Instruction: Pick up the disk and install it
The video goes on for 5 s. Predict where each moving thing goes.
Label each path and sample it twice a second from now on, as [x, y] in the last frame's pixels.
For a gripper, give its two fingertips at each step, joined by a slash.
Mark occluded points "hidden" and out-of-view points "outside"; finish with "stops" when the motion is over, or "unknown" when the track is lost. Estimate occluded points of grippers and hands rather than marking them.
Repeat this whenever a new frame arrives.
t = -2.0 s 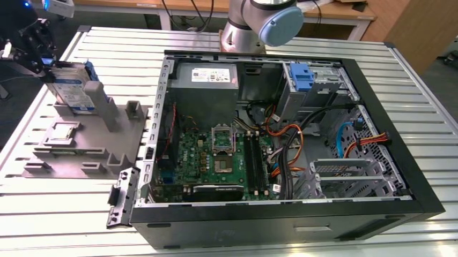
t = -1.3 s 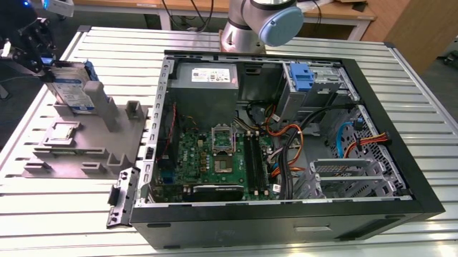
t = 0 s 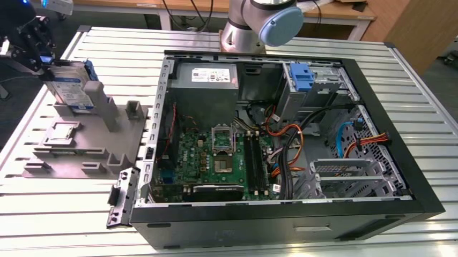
hard disk in blue caddy: [74, 86] [73, 85] [73, 84] [72, 83] [71, 81] [70, 80] [70, 78] [69, 76] stops
gripper: [55, 72]/[49, 81] [54, 71]/[48, 80] [54, 70]/[48, 79] [53, 69]/[47, 78] [52, 67]/[46, 76] [50, 65]/[44, 74] [49, 63]/[43, 72] [48, 61]/[41, 69] stops

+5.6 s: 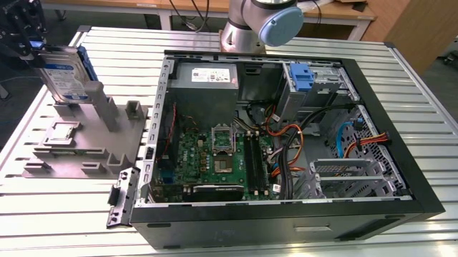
hard disk in blue caddy: [68, 74] [68, 74] [67, 73] [67, 72] [66, 70] [66, 70] [65, 70] [65, 69] stops
gripper: [46, 59]/[40, 67] [46, 59]/[40, 67] [46, 58]/[39, 66] [46, 57]/[39, 66] [44, 55]/[38, 64] [44, 54]/[37, 63] [44, 54]/[37, 63] [43, 54]/[37, 62] [43, 53]/[36, 61] [41, 51]/[35, 59] [41, 50]/[34, 58]

